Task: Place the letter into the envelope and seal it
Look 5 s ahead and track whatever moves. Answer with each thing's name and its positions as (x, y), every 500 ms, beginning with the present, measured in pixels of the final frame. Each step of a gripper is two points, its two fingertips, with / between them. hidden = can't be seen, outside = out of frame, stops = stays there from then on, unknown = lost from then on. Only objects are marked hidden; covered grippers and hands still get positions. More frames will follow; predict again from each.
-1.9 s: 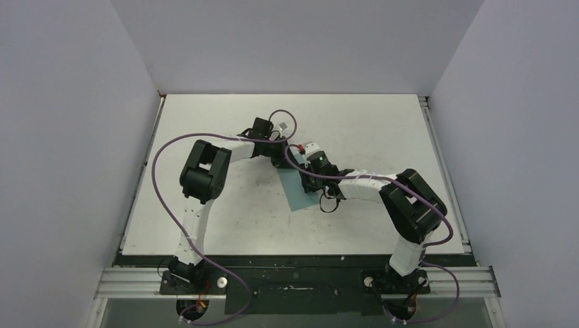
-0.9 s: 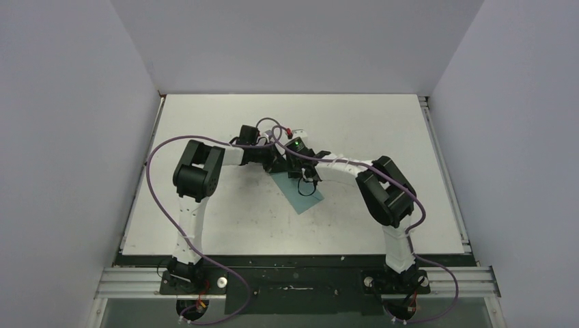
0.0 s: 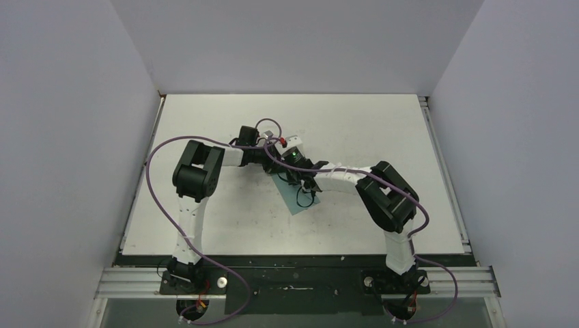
robot's left gripper: (291, 170)/(292, 169) (291, 170)/(292, 169) (291, 170)/(292, 169) (291, 170)/(292, 169) (291, 171)/(292, 169) (289, 170)/(290, 168) (288, 169)/(289, 168) (288, 169)/(289, 168) (288, 169)/(289, 168) (288, 168)/(289, 167) (281, 155)/(282, 154)
robot's right gripper: (291, 178)/(295, 176) (292, 182)/(295, 181) (295, 185)/(298, 185) (307, 192)/(310, 192) (304, 186)/(307, 185) (290, 176)/(293, 175) (288, 177)/(290, 176) (289, 180)/(291, 180) (301, 184)/(303, 184) (307, 178)/(309, 178) (289, 172)/(293, 171)

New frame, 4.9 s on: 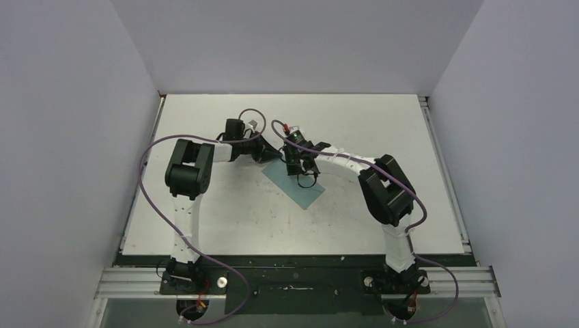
robot's left gripper: (281, 155)/(282, 154) (283, 158)/(284, 157) (283, 159)/(284, 158) (282, 159)/(284, 158) (282, 160)/(283, 159) (281, 160)/(282, 159) (261, 149)/(275, 145) (195, 158)/(222, 149) (192, 155)/(219, 144) (197, 152)/(225, 142) (204, 151)/(231, 141)
robot's right gripper: (289, 171)/(293, 171) (287, 167)/(290, 167) (287, 171)/(290, 170) (290, 176)/(292, 175) (297, 178)/(299, 178) (319, 187)/(321, 187) (343, 167)/(358, 167) (359, 180)/(384, 173) (360, 186)/(374, 177) (356, 186)/(367, 176) (356, 190)/(362, 184)

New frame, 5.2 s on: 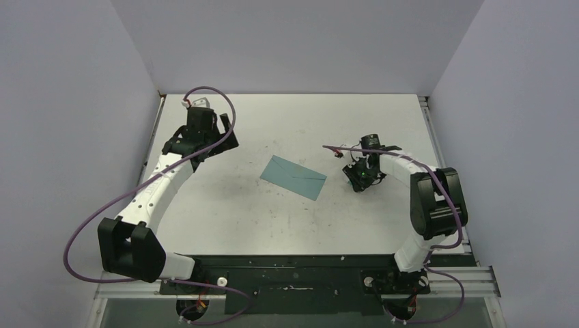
green and white glue stick: (358, 181) (346, 162) (317, 139) (296, 141) (297, 139) (298, 137) (297, 133) (294, 131) (290, 129) (285, 123) (283, 122)
robot's left gripper: (207, 150)/(234, 141) (240, 144)/(262, 138) (291, 136)/(302, 142) (298, 138)/(302, 140) (300, 138)/(302, 139) (301, 133)/(302, 133) (300, 132)/(301, 132) (298, 129)/(299, 129) (299, 133)/(300, 133) (293, 125)/(294, 124) (285, 126)/(288, 123)
robot's right gripper: (356, 189)/(359, 186) (344, 166)/(348, 162) (310, 143)/(313, 140) (293, 149)/(295, 146) (292, 148)/(295, 146) (296, 153)/(300, 149) (297, 146)/(298, 145) (292, 144)/(293, 143) (291, 145)/(291, 143) (278, 138)/(281, 136) (277, 138)/(283, 135)

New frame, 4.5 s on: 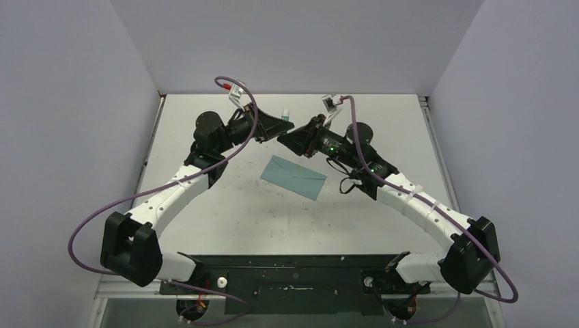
green and white glue stick: (285, 123) (283, 122) (280, 121) (279, 120) (279, 118) (278, 117) (275, 116) (271, 117) (271, 121) (273, 119) (276, 115)
robot's left gripper: (293, 125)/(295, 125) (285, 125)/(288, 123) (283, 123)/(285, 121) (284, 121)/(286, 118) (285, 119)/(287, 116) (285, 118)/(287, 115) (283, 118)/(285, 115) (278, 118)/(280, 115) (277, 125)/(279, 121) (281, 113)/(282, 111) (286, 114)/(286, 115)
robot's right gripper: (278, 138)/(281, 137) (277, 137)/(283, 135) (290, 142)/(309, 141) (283, 130)/(286, 135) (280, 132)/(282, 135) (280, 129)/(283, 134) (280, 127)/(281, 129) (274, 128)/(279, 127) (270, 141)/(296, 130) (290, 123)/(300, 126) (280, 125)/(280, 124)

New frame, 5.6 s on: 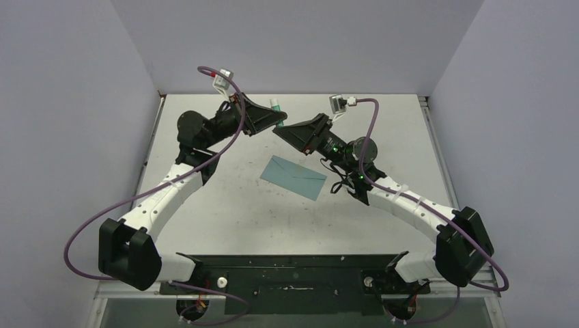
green and white glue stick: (277, 113) (277, 110) hidden (281, 120) (275, 108) (274, 111) (273, 111) (270, 105) (265, 104) (267, 123) (276, 113)
robot's left gripper: (286, 113)/(286, 113) (282, 108)/(284, 107) (279, 120)/(282, 117) (287, 120)/(290, 120) (283, 106)/(284, 108) (282, 110)/(283, 112) (282, 111)/(282, 113) (280, 106)/(280, 108) (271, 104)/(273, 102) (274, 112)/(279, 110) (277, 117)/(281, 116)
robot's right gripper: (274, 129)/(274, 128) (272, 123)/(277, 121) (275, 131)/(282, 129) (282, 135)/(287, 130) (275, 149)/(287, 137) (278, 130)/(279, 129) (281, 123)/(280, 123) (276, 119)/(277, 119) (266, 117)/(272, 114) (266, 134)/(270, 132) (276, 126)/(279, 125)

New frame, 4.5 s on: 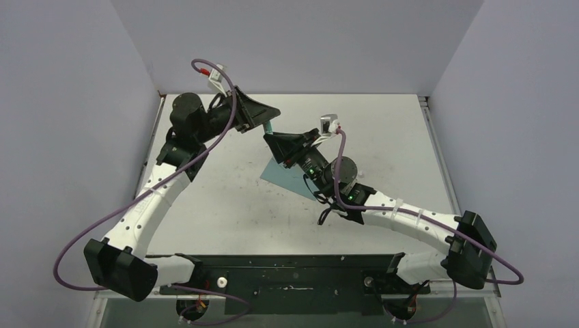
green and white glue stick: (267, 124) (277, 112) (278, 110) (278, 113) (272, 120) (267, 128) (271, 141) (272, 143) (274, 145) stops
robot's left gripper: (274, 112)/(279, 110) (277, 117)/(281, 117) (281, 118)/(284, 119) (282, 117)/(284, 117) (281, 121)/(283, 122) (269, 126)/(273, 128) (275, 140)/(278, 144) (276, 142)/(279, 146) stops
robot's right gripper: (266, 134)/(270, 132) (276, 126)/(280, 125) (278, 123)/(281, 122) (277, 129)/(279, 128) (280, 132)/(291, 129) (331, 128)/(355, 138) (351, 164)/(373, 169) (357, 171)/(370, 174) (358, 174)/(367, 176) stops

